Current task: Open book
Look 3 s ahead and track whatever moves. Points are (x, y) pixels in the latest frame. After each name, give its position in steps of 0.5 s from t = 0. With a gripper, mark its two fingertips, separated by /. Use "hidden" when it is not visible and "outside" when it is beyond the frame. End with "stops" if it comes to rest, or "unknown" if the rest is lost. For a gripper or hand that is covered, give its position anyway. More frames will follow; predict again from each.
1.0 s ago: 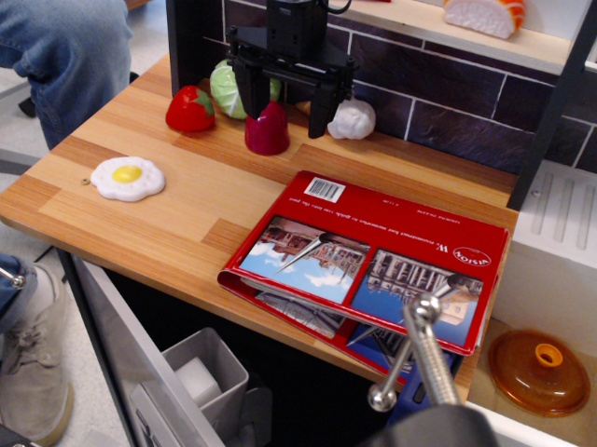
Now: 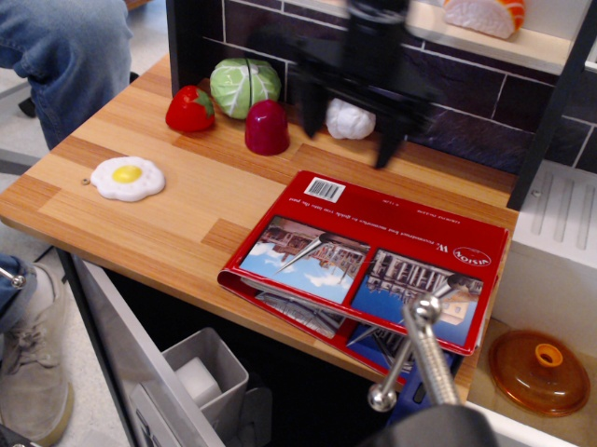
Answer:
red spiral-bound book: (369, 269) (369, 269) (369, 269) (366, 267) (359, 258) (307, 228) (273, 225)
black robot gripper: (311, 137)/(381, 169) (406, 205)/(484, 242) (438, 273)/(501, 318) (416, 262)/(476, 312) (392, 193)/(458, 253) (181, 54)/(231, 121) (63, 16)/(117, 72)

